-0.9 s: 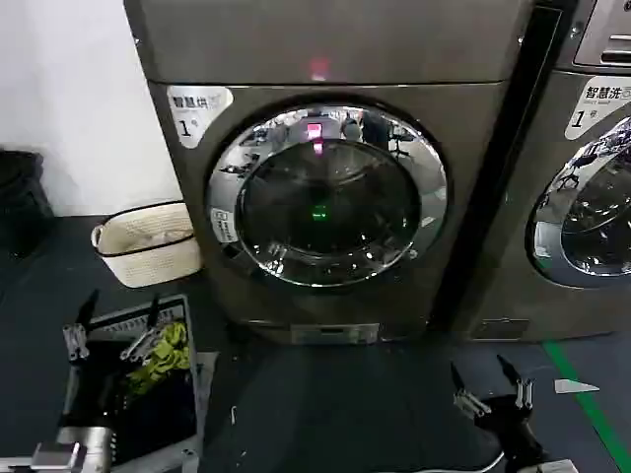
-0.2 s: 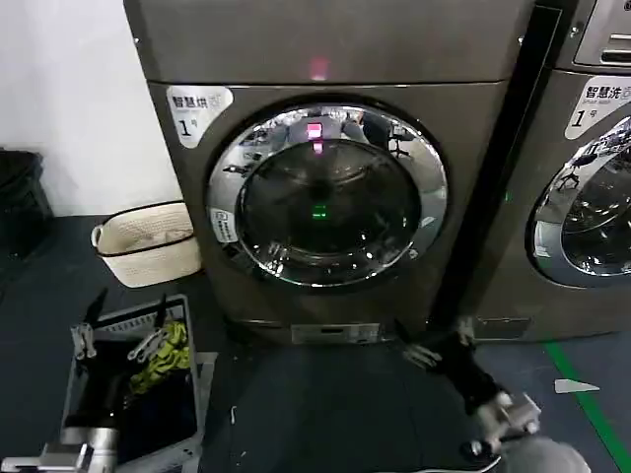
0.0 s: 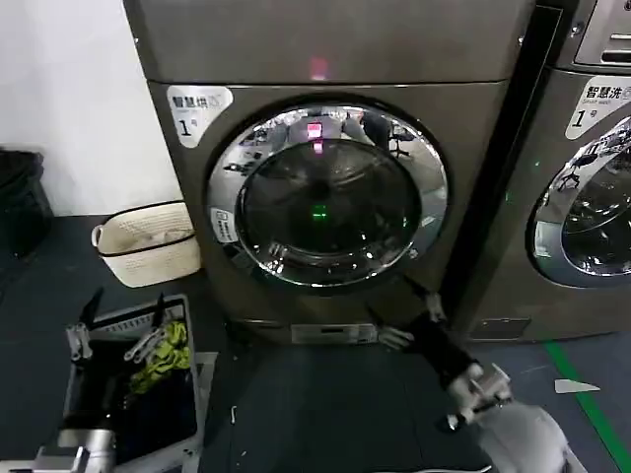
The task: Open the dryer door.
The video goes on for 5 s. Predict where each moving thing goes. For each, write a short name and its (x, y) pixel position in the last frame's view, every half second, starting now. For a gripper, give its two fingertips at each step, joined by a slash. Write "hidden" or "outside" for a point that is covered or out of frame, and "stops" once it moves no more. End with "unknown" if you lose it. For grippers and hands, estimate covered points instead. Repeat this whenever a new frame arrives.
round chrome and glass dryer door: (327, 195) (327, 195) (327, 195) (327, 195) (327, 195) (330, 195) (324, 208) (326, 229) (340, 253) (350, 261) (401, 284)
left gripper: (103, 287)/(162, 292) (94, 286)/(156, 292) (88, 286)/(152, 291) (86, 285)/(151, 290) (84, 285)/(149, 289) (83, 286)/(146, 289) (78, 283)/(138, 287) (67, 268)/(124, 271) (144, 239)/(189, 260) (239, 241)/(278, 290) (333, 249)/(369, 301)
right gripper: (366, 305)/(403, 276) (308, 285)/(351, 247) (266, 270)/(310, 227) (248, 261)/(285, 222) (230, 252)/(261, 216) (220, 253)/(244, 220) (215, 294)/(235, 246) (246, 343)/(248, 283) (305, 376)/(293, 311) (396, 334)/(402, 281) (516, 305)/(557, 270)

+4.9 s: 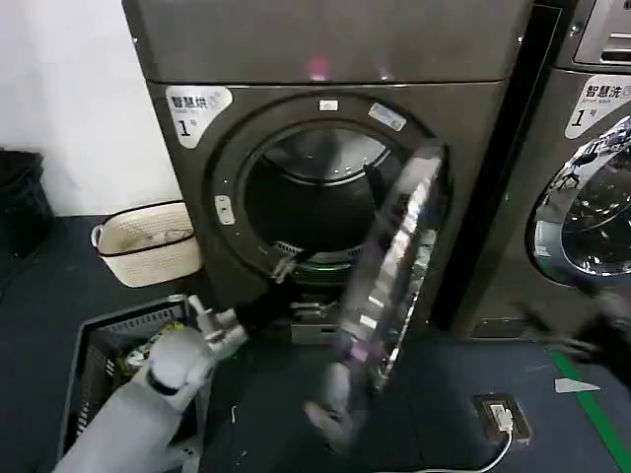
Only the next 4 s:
round chrome and glass dryer door: (386, 286) (459, 276) (531, 265) (560, 262) stops
left gripper: (317, 248)/(355, 301) (395, 250)/(427, 303) (472, 252)/(499, 306) (489, 263)/(510, 319) (465, 281)/(482, 339) (441, 299)/(454, 359) (280, 380)/(256, 405) (153, 340)/(148, 361) (144, 342)/(136, 360)

